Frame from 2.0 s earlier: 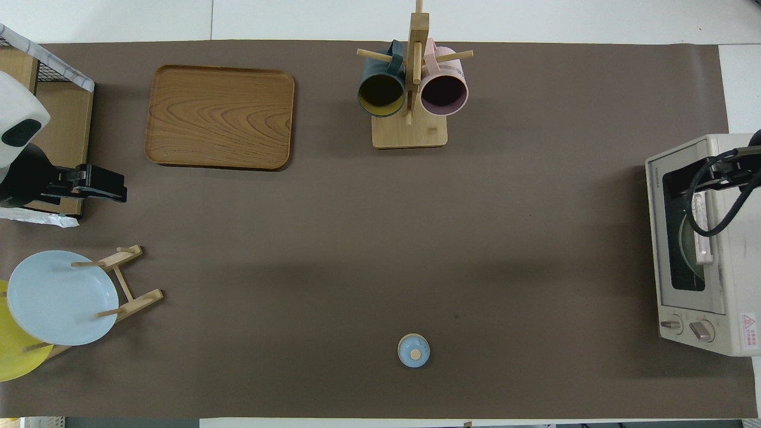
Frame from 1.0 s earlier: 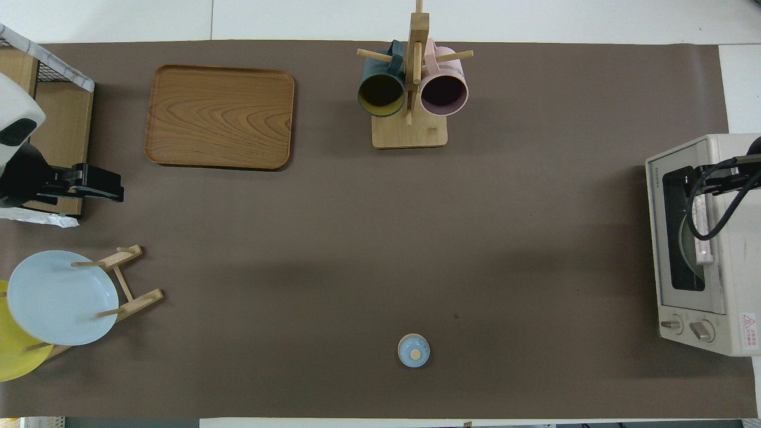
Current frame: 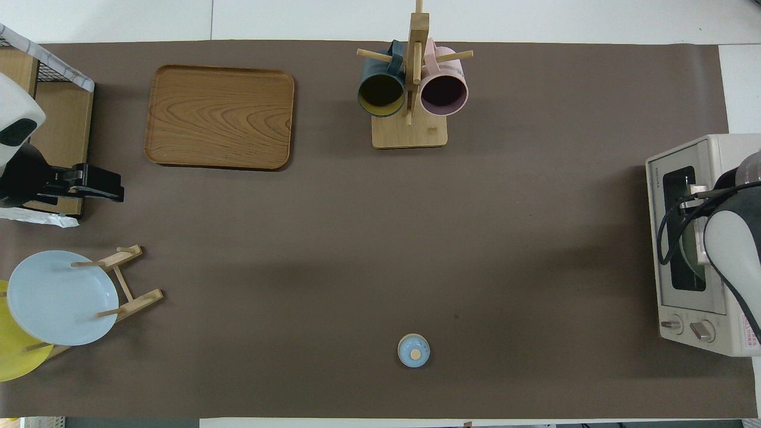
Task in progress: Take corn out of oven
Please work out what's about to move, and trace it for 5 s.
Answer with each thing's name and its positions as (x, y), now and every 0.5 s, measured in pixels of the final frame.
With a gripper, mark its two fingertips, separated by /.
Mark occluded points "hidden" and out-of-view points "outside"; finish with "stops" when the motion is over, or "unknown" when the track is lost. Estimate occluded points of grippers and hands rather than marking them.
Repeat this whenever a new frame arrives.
toaster oven door: (686, 226) (686, 226) (686, 226) (686, 226) (686, 226) (656, 229) (627, 231) (619, 232) stops
robot's right gripper: (691, 212)/(691, 212) (716, 213)/(715, 213) (717, 217)/(716, 217) (711, 224)/(711, 224) (706, 223)/(705, 223) (637, 219)/(636, 219) (587, 212)/(587, 212) (571, 214)/(570, 214) (557, 204)/(557, 204) (612, 208)/(595, 207) (630, 229)/(612, 227)

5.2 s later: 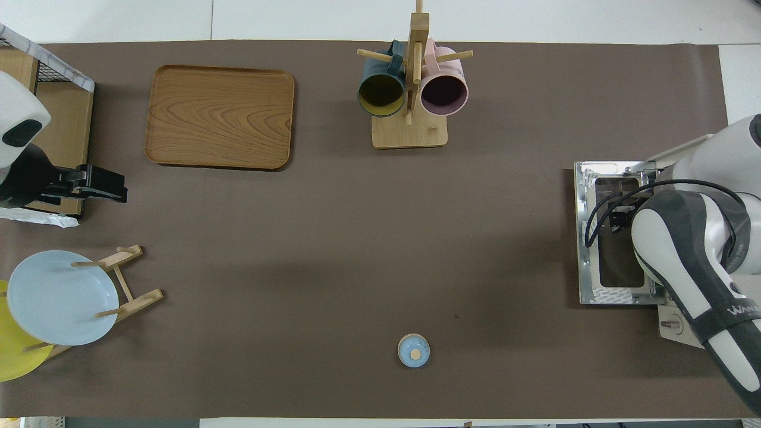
light green plate: (679, 245) (679, 245) hidden hidden hidden hidden (408, 236) stops
robot's left gripper: (117, 194)/(53, 198) (117, 195)/(53, 198) (117, 195)/(53, 198) (117, 195)/(53, 198) (117, 195)/(53, 198) (117, 195)/(53, 198) (117, 195)/(53, 198) (120, 194)/(57, 197) (229, 213)/(173, 210) (388, 247)/(337, 242) (432, 237)/(388, 229)
robot's right gripper: (632, 229)/(615, 228) (636, 233)/(618, 231) (642, 242)/(624, 240) (634, 242)/(631, 242) (555, 221)/(553, 221) (387, 227)/(386, 227) (370, 231)/(363, 229) (405, 207)/(389, 205) (502, 220)/(501, 220) (570, 229)/(570, 229) (571, 228)/(570, 228)

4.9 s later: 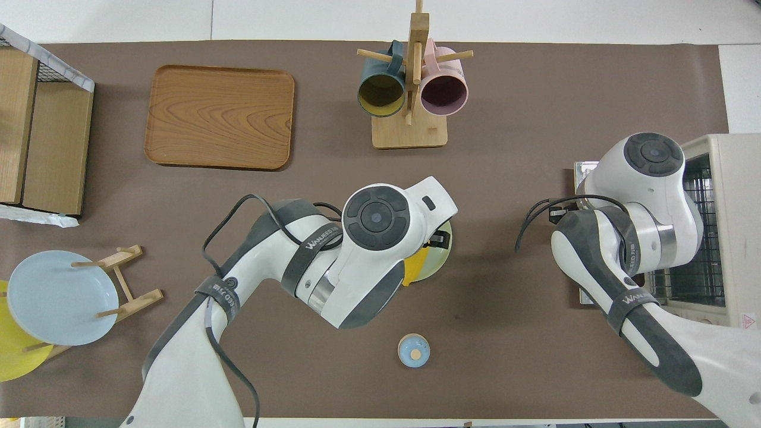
toaster oven door: (616, 233) (622, 232) (671, 227) (685, 226) stops
yellow corn cob: (417, 244) hidden hidden (416, 241) (338, 198) (245, 138) (210, 107) stops
robot's left gripper: (428, 237)/(383, 230) (440, 244)/(399, 233) (436, 244)/(398, 234) (426, 240)/(403, 234) (346, 189)/(320, 186) (214, 128)/(189, 129) (220, 99)/(197, 101) (227, 101)/(188, 101) (186, 106)/(137, 108) (89, 163)/(21, 169) (82, 202)/(14, 210)
robot's right gripper: (571, 228)/(571, 228) (578, 228)/(577, 228) (692, 224)/(692, 224) (717, 223)/(696, 226) (721, 207)/(662, 214) (707, 197)/(647, 203) (726, 194)/(664, 199) (719, 191)/(657, 197) (712, 190)/(651, 195) stops

